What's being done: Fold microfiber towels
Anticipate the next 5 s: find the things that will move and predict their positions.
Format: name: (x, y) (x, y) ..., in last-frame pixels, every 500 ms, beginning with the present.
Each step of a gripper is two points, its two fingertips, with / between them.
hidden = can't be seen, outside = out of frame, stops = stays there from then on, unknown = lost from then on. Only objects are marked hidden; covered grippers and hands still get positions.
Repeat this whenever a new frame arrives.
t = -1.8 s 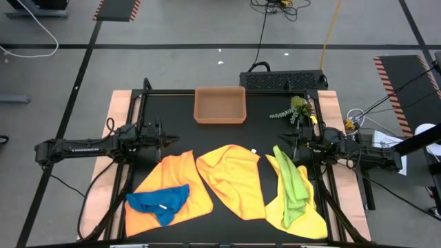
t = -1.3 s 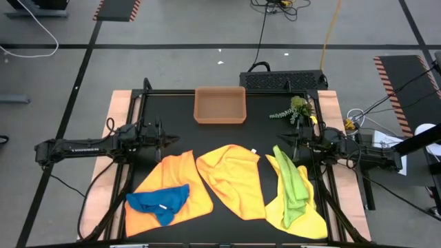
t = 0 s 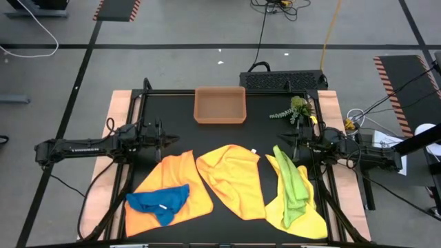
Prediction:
right gripper: (278, 134)/(278, 136) (278, 134)/(278, 136) (278, 134)/(278, 136) (278, 134)/(278, 136) (278, 134)/(278, 136) (278, 134)/(278, 136) (279, 132)/(279, 134) (284, 125)/(283, 127) (274, 132)/(273, 133) (262, 148)/(262, 150) (252, 152)/(252, 153)

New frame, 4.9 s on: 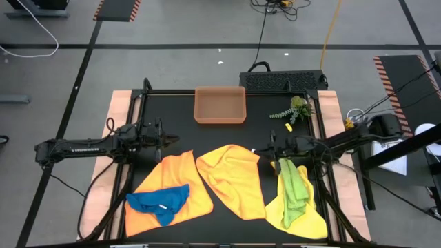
left gripper: (179, 137)/(179, 138) (179, 137)/(179, 138) (179, 137)/(179, 138) (179, 137)/(179, 138) (179, 137)/(179, 138) (179, 137)/(179, 138) (179, 137)/(179, 139) (179, 138)/(179, 139) (181, 156)/(181, 158) (201, 159)/(201, 162) (203, 160)/(203, 166)
right gripper: (254, 152)/(254, 153) (247, 154)/(247, 155) (244, 149)/(243, 153) (244, 142)/(242, 149) (249, 145)/(246, 151) (252, 147)/(250, 153) (250, 149)/(249, 151) (243, 142)/(243, 144) stops

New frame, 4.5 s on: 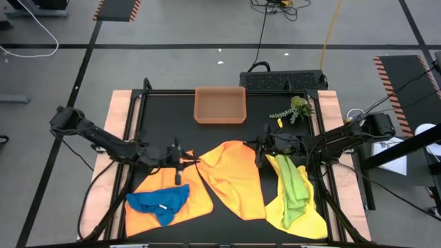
left gripper: (201, 159)/(201, 162) (203, 160)/(203, 166) (205, 161)/(206, 169) (208, 161)/(209, 172) (210, 162)/(210, 173) (213, 163)/(212, 174) (212, 163)/(211, 168) (211, 161)/(209, 168) (211, 158)/(208, 170) stops

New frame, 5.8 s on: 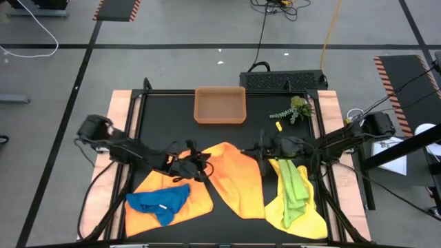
light orange microfiber towel: (234, 178) (228, 178) (212, 172) (216, 171) (225, 184) (233, 189) (232, 171) (231, 157) (230, 157) (229, 165) (229, 168)
left gripper: (212, 154)/(211, 156) (192, 154)/(192, 156) (177, 159)/(177, 161) (171, 158)/(172, 160) (179, 174)/(179, 176) (189, 170)/(189, 172) (195, 146)/(195, 148) (201, 127)/(201, 129) (203, 134)/(203, 136) (199, 160)/(199, 162) (198, 176)/(198, 177)
right gripper: (240, 151)/(240, 152) (244, 164)/(244, 166) (246, 160)/(246, 162) (258, 163)/(258, 164) (264, 175)/(264, 177) (268, 168)/(267, 170) (263, 145)/(263, 147) (259, 127)/(258, 129) (254, 135)/(253, 136) (249, 163)/(248, 164) (248, 175)/(248, 176)

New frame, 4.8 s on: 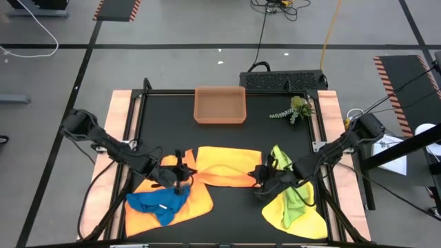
left gripper: (197, 171)/(197, 172) (200, 183)/(199, 185) (203, 186)/(201, 190) (204, 190)/(202, 198) (209, 181)/(207, 189) (212, 172)/(211, 180) (214, 167)/(213, 176) (216, 160)/(216, 169) (219, 152)/(219, 161) (221, 145)/(223, 154) (221, 141)/(222, 151)
right gripper: (248, 173)/(247, 174) (249, 177)/(248, 178) (254, 176)/(254, 178) (255, 188)/(254, 195) (256, 172)/(255, 182) (258, 160)/(256, 170) (259, 159)/(257, 169) (257, 155)/(256, 164) (254, 148)/(252, 154) (251, 140)/(249, 145) (254, 137)/(253, 146)

